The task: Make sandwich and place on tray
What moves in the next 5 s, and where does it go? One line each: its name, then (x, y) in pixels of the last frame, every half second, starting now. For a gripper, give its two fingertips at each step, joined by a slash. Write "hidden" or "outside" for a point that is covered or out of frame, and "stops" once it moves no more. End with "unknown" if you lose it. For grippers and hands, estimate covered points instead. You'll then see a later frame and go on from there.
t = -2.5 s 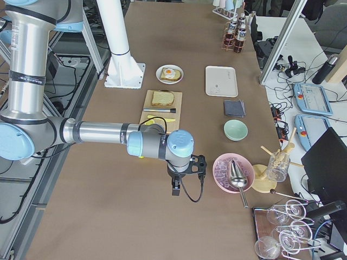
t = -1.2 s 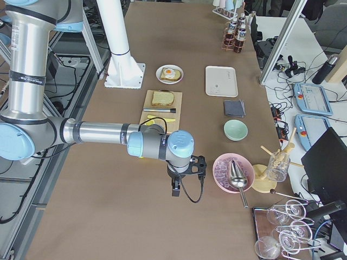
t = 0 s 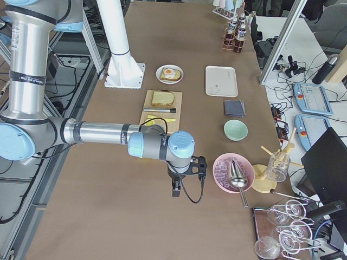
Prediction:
robot's right gripper: (176, 173)/(175, 192) (176, 173)/(175, 192) (177, 172)/(176, 191) (179, 170)/(178, 189) (182, 164)/(183, 183) (185, 160)/(187, 179) (188, 156)/(192, 175) (195, 141)/(199, 158) (199, 108)/(200, 123) (187, 92)/(187, 105) (176, 89)/(176, 101)

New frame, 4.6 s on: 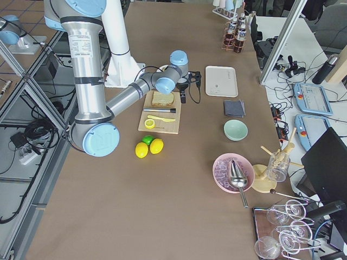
plain bread slice: (163, 99) (163, 99) (163, 99) (163, 99) (163, 99) (163, 99) (163, 99) (165, 95) (168, 92) (170, 84) (171, 76)
robot's right gripper: (183, 90)/(183, 102) (173, 89)/(173, 101) (167, 91)/(167, 101) (163, 95)/(163, 104) (161, 95)/(161, 104) (161, 97)/(161, 105) (160, 100)/(160, 104) (161, 101)/(161, 102) (165, 96)/(165, 98) (172, 82)/(172, 83) (172, 71)/(172, 72)

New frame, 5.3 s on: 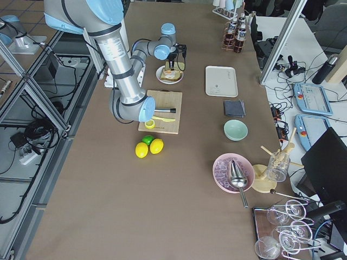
robot's left gripper: outside outside outside outside outside outside outside outside outside (205, 18)/(202, 22) (200, 37)/(195, 43)
robot's right gripper: (172, 69)/(172, 70) (173, 71)/(173, 72) (171, 72)/(171, 73) (168, 73)/(168, 74) (168, 73)/(168, 74) (168, 73)/(168, 75) (169, 68)/(169, 76) (175, 65)/(174, 75) (183, 66)/(182, 76) (193, 70)/(192, 80) (197, 74)/(196, 85)

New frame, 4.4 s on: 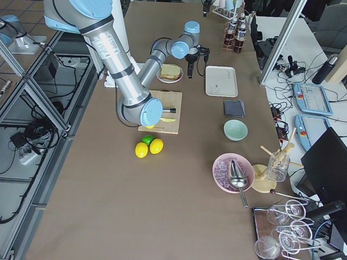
robot's left gripper: (207, 13)/(204, 17) (201, 34)/(197, 39) (197, 43)/(192, 49) (198, 46)/(191, 50) (197, 51)/(192, 58) (188, 57)/(185, 63) (180, 60)/(177, 66) (177, 58)/(174, 63) (172, 64)/(170, 67) stops
robot's right gripper: (192, 68)/(190, 78) (197, 74)/(195, 84) (199, 75)/(198, 85) (203, 75)/(201, 85) (206, 85)/(205, 96) (206, 110)/(206, 123) (204, 121)/(205, 136) stops

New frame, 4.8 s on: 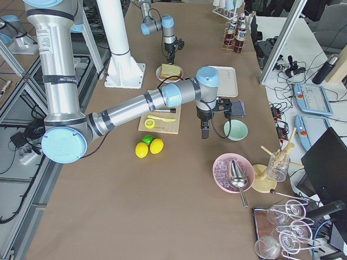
plain bread slice: (170, 71) (170, 71) (170, 71) (171, 71) (172, 70) (173, 69) (172, 70) (172, 71) (174, 70) (176, 69) (184, 68)
round white plate: (170, 74) (170, 74) (170, 74) (170, 74) (171, 72) (172, 72) (171, 73) (171, 73) (173, 72) (175, 71) (183, 70)
bread slice with fried egg: (170, 74) (170, 74) (170, 74) (171, 74) (172, 72) (172, 72) (171, 73) (172, 73) (174, 72) (176, 72) (183, 70)
robot's left gripper: (173, 66)/(171, 68) (173, 66)/(172, 68) (173, 66)/(172, 68) (172, 68)/(172, 68) (174, 66)/(174, 67) (175, 64)/(175, 64) (174, 66)/(174, 66) (174, 68)/(174, 68) (176, 67)/(176, 67) (177, 65)/(177, 65) (183, 64)/(183, 64)
robot's right gripper: (203, 123)/(204, 138) (203, 123)/(204, 138) (203, 124)/(204, 139) (203, 124)/(204, 139) (204, 123)/(205, 139) (204, 125)/(205, 140) (203, 128)/(204, 144) stops

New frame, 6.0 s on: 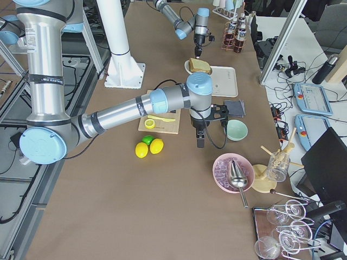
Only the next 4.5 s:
plain bread slice: (200, 66) (207, 68) (215, 70) (222, 72) (224, 74) (223, 75) (223, 76) stops
round white plate: (198, 68) (206, 70) (214, 73) (222, 75) (224, 76) (223, 78) stops
bread slice with fried egg: (199, 68) (207, 70) (215, 73) (222, 75) (224, 76) (223, 78) (223, 79) stops
robot's left gripper: (197, 63)/(197, 63) (207, 63)/(207, 63) (212, 65)/(212, 65) (216, 68)/(216, 68) (218, 69)/(218, 69) (218, 70)/(218, 70) (216, 72)/(216, 72) (217, 71)/(217, 72) (215, 65)/(219, 69) (218, 49)/(220, 53)

